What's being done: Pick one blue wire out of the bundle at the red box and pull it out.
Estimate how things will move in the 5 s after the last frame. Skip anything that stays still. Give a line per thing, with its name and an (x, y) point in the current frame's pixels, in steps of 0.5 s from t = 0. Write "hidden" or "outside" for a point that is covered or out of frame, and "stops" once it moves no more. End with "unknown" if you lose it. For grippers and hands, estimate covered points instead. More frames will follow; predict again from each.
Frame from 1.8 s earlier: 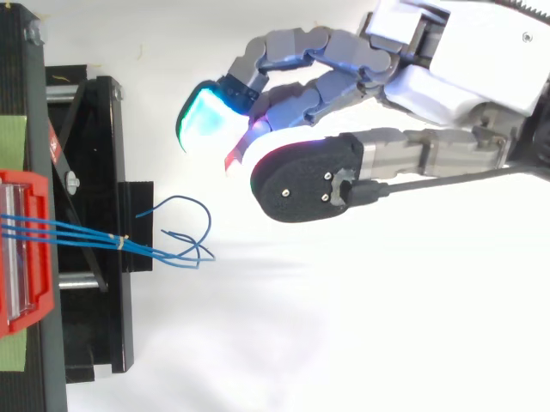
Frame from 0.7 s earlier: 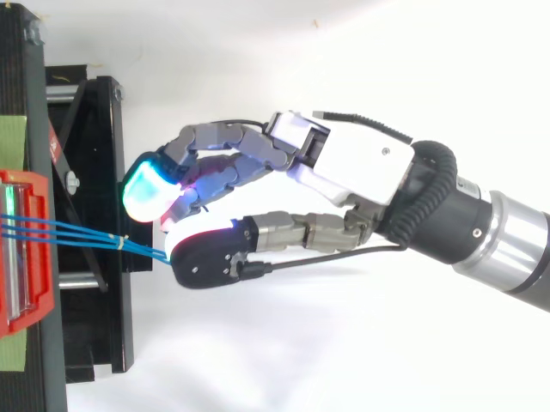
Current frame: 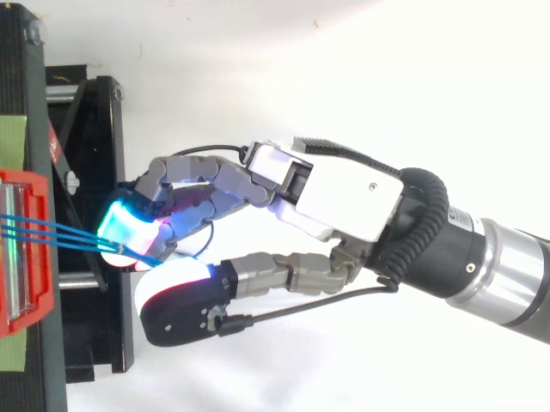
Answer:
blue wire: (115, 246) (115, 251) (116, 259) (117, 267) (119, 275) (122, 281) (125, 291) (131, 283) (130, 288) (131, 291) (134, 292)
bundle of blue wires: (125, 251) (125, 260) (124, 268) (123, 276) (123, 284) (125, 290) (126, 302) (133, 288) (131, 297) (131, 302) (132, 304)
robot's hand: (168, 289) (168, 298) (166, 298) (160, 298) (161, 303) (163, 312) (159, 320) (168, 319) (172, 321) (183, 333) (185, 331)

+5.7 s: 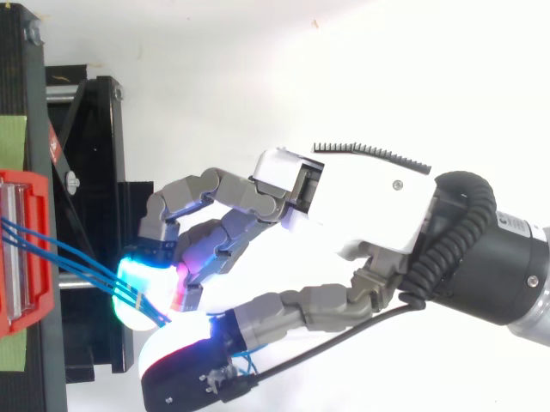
blue wire: (137, 294) (145, 292) (147, 292) (147, 294) (148, 293) (150, 291) (151, 290) (150, 294) (143, 300) (142, 301) (146, 315)
bundle of blue wires: (133, 306) (141, 302) (143, 302) (142, 302) (144, 302) (146, 301) (146, 301) (146, 305) (135, 309) (137, 310) (137, 321)
robot's hand: (186, 334) (192, 328) (194, 331) (194, 332) (191, 328) (192, 328) (189, 322) (188, 327) (185, 327) (179, 331) (172, 336)

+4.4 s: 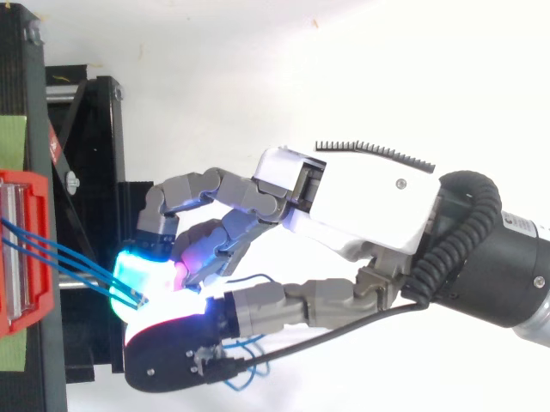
blue wire: (142, 297) (145, 315) (148, 315) (152, 316) (159, 301) (162, 291) (164, 292) (166, 293) (168, 293) (166, 298) (161, 306)
bundle of blue wires: (137, 307) (136, 321) (140, 322) (142, 321) (147, 312) (150, 310) (150, 312) (151, 314) (152, 315) (151, 322) (147, 331)
robot's hand: (180, 330) (171, 335) (172, 336) (175, 341) (199, 333) (204, 338) (204, 338) (200, 337) (205, 340) (202, 338) (205, 355)

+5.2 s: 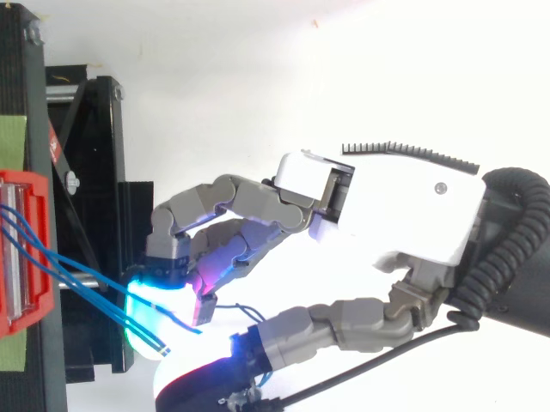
blue wire: (159, 309) (165, 308) (171, 307) (178, 308) (175, 308) (172, 310) (172, 307) (172, 306) (173, 305) (174, 304) (177, 302)
bundle of blue wires: (145, 335) (150, 337) (155, 339) (154, 341) (154, 342) (155, 344) (147, 331) (133, 300) (118, 269) (114, 261) (113, 258)
robot's hand: (205, 354) (200, 348) (201, 347) (201, 346) (198, 345) (187, 328) (184, 331) (187, 334) (193, 333) (186, 330) (188, 333)

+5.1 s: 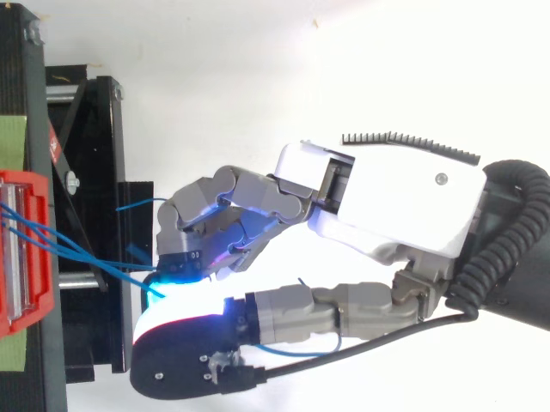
blue wire: (177, 302) (180, 296) (191, 262) (190, 191) (195, 208) (196, 211) (197, 209) (198, 210) stops
robot's hand: (188, 334) (190, 330) (219, 297) (225, 223) (220, 227) (223, 224) (218, 225) (217, 231) stops

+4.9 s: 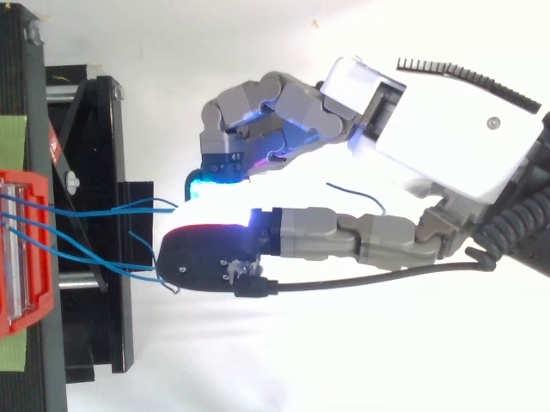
blue wire: (203, 211) (202, 210) (202, 210) (201, 212) (201, 213) (201, 212) (201, 213) (208, 210) (226, 204) (239, 201) (232, 207)
robot's hand: (220, 232) (222, 234) (222, 233) (222, 234) (220, 230) (221, 230) (222, 230) (230, 227) (334, 197) (339, 197) (326, 200)

